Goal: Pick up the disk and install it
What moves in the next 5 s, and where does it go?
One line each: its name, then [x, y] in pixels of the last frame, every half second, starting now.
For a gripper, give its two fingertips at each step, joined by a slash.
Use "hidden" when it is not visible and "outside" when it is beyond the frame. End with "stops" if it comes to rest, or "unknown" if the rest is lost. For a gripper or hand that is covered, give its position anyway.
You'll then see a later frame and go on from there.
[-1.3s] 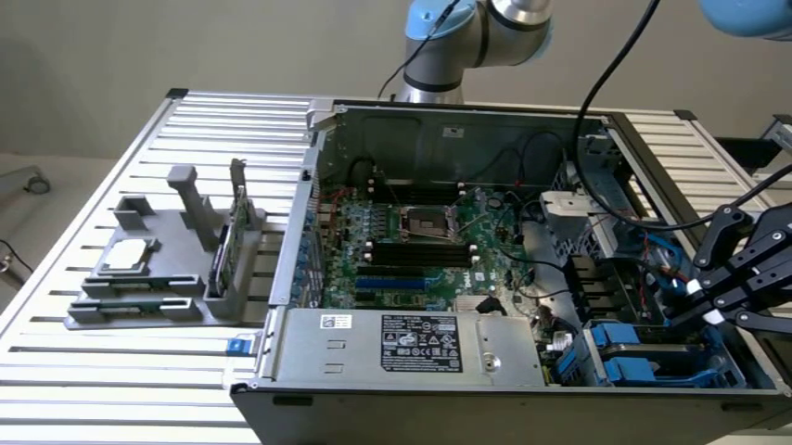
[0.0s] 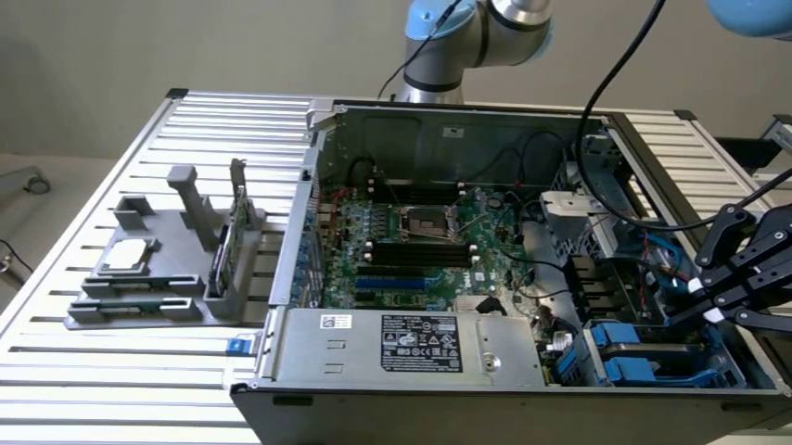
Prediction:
black robot gripper: [663, 309]/[671, 326] [664, 310]/[671, 327] [664, 312]/[672, 328] [664, 313]/[671, 329] [662, 314]/[670, 330] [662, 314]/[669, 330] [662, 314]/[669, 330] [662, 312]/[672, 332] [661, 307]/[677, 336] [660, 301]/[682, 340] [660, 298]/[688, 338]

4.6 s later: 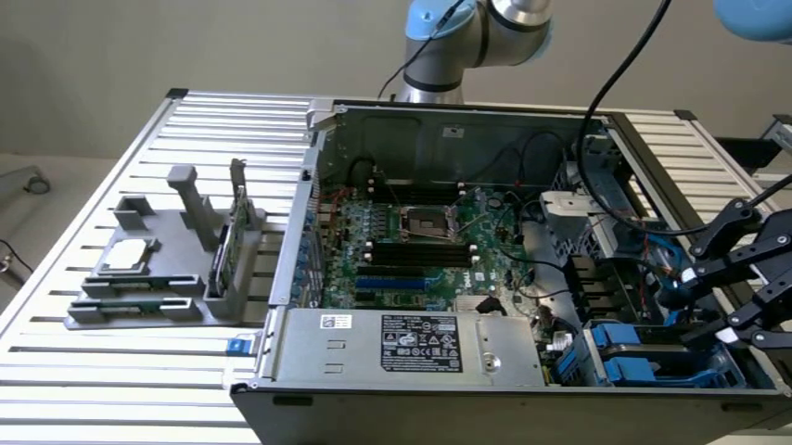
black robot gripper: [660, 300]/[683, 341] [660, 297]/[689, 337] [665, 291]/[696, 331] [674, 283]/[702, 324] [671, 280]/[699, 323] [663, 279]/[690, 323] [655, 279]/[682, 322] [654, 280]/[680, 321] [653, 281]/[678, 319] stops

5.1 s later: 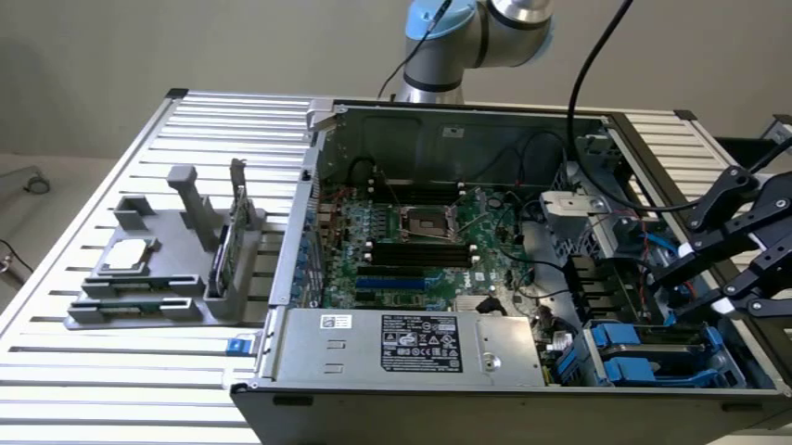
black robot gripper: [651, 282]/[674, 315] [652, 286]/[672, 315] [653, 290]/[669, 314] [654, 294]/[667, 314] [655, 299]/[664, 313] [655, 302]/[662, 314] [652, 304]/[660, 317] [650, 305]/[657, 319] [648, 307]/[655, 322] stops

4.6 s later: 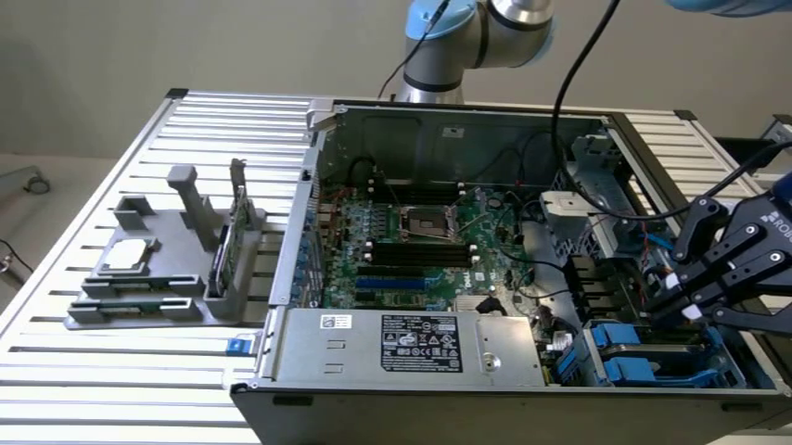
black robot gripper: [646, 309]/[653, 324] [647, 312]/[654, 327] [647, 312]/[654, 327] [646, 311]/[653, 326] [646, 313]/[653, 328] [645, 315]/[653, 330] [645, 317]/[652, 333] [645, 319]/[652, 335] [645, 319]/[652, 335] [646, 310]/[659, 339] [647, 304]/[665, 341]

